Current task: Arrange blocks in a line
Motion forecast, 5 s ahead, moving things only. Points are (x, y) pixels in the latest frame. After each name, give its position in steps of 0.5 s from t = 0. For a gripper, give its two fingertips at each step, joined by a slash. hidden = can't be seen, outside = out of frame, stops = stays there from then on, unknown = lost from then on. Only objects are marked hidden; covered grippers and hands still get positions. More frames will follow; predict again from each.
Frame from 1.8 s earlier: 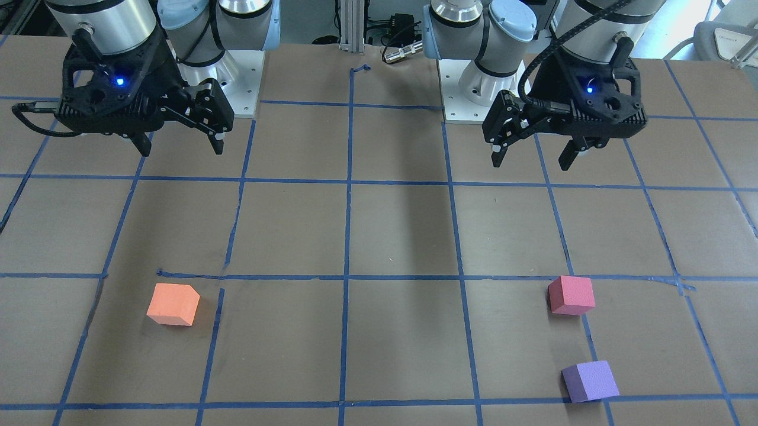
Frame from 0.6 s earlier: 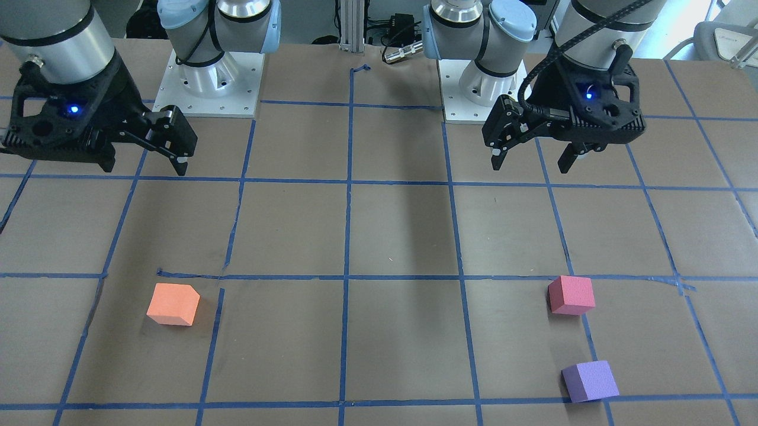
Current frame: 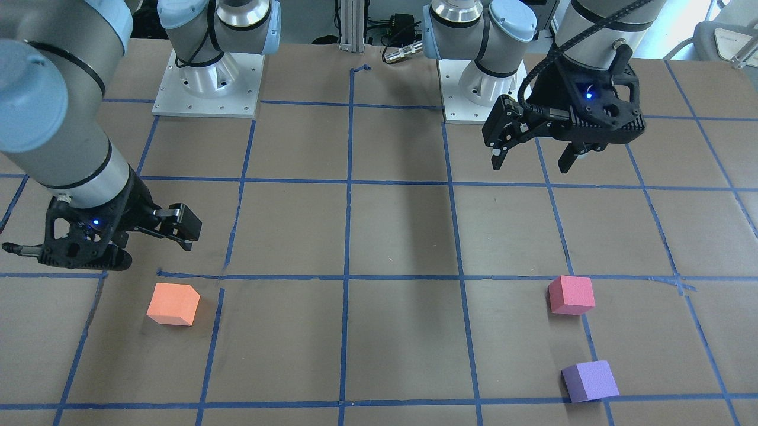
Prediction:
orange block: (173, 304) (173, 304) (173, 304) (173, 306) (174, 307) (183, 319) (239, 328) (321, 322) (368, 315) (366, 310) (364, 305)
robot's right gripper: (187, 245)/(127, 242) (185, 288)/(133, 285) (189, 297)/(143, 294) (194, 300)/(150, 297) (189, 301)/(158, 299) (186, 308)/(158, 306) (249, 324)/(219, 326) (348, 314)/(320, 317) (383, 305)/(356, 306) (380, 301)/(354, 301) (378, 295)/(351, 295)

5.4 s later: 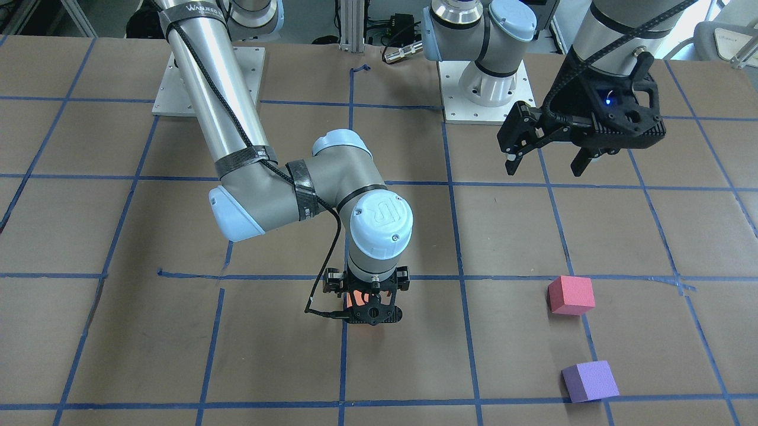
orange block: (364, 303) (364, 303) (364, 303) (364, 303) (364, 303) (364, 303) (364, 303) (364, 303) (366, 302) (376, 301) (433, 301)
robot's left gripper: (570, 173)/(511, 172) (570, 173)/(510, 172) (553, 187)/(495, 189) (487, 227)/(431, 231) (427, 275)/(374, 277) (401, 296)/(352, 300) (387, 308)/(341, 314) (381, 306)/(336, 311) (374, 307)/(345, 311) (383, 301)/(356, 303) (454, 298)/(425, 297)
robot's right gripper: (386, 291)/(341, 291) (370, 273)/(319, 273) (286, 203)/(223, 203) (218, 143)/(150, 138) (205, 150)/(136, 146) (203, 154)/(132, 149) (202, 154)/(132, 149) (205, 153)/(135, 148) stops

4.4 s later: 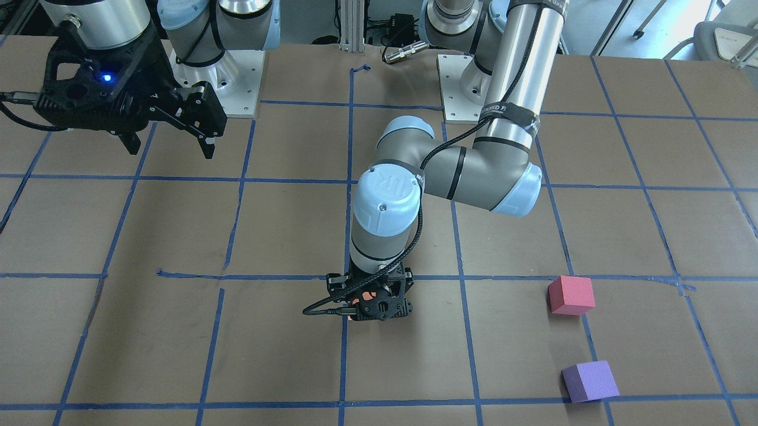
orange block: (367, 301) (424, 301) (481, 301) (538, 301) (552, 304) (569, 308) (587, 315) (596, 331) (591, 335) (583, 337) (581, 336)
robot's left gripper: (378, 302)/(351, 305) (441, 298)/(412, 298) (508, 298)/(479, 293) (551, 305)/(523, 295) (565, 310)/(539, 295) (578, 316)/(555, 295) (598, 327)/(580, 303) (606, 345)/(592, 319) (596, 347)/(586, 321) (581, 350)/(575, 324) (580, 349)/(573, 323)

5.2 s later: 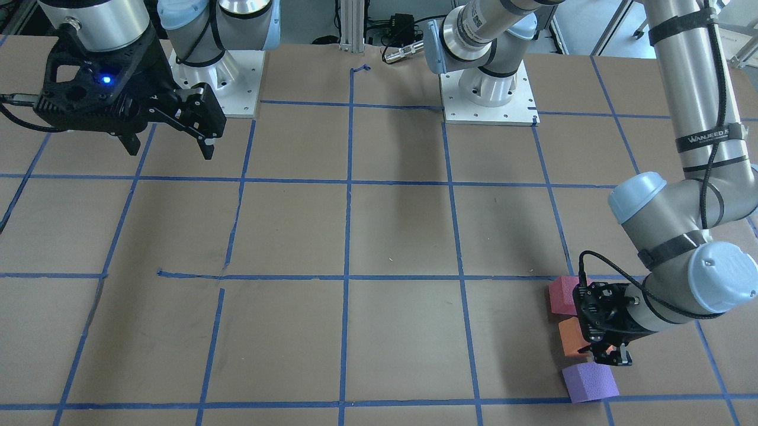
robot's left gripper: (580, 349)/(573, 323) (580, 348)/(573, 323) (579, 347)/(570, 322) (581, 347)/(570, 318) (585, 353)/(568, 308) (587, 349)/(567, 303) (547, 331)/(523, 284) (502, 308)/(467, 267) (491, 274)/(445, 244) (505, 214)/(450, 195) (539, 172)/(479, 158)

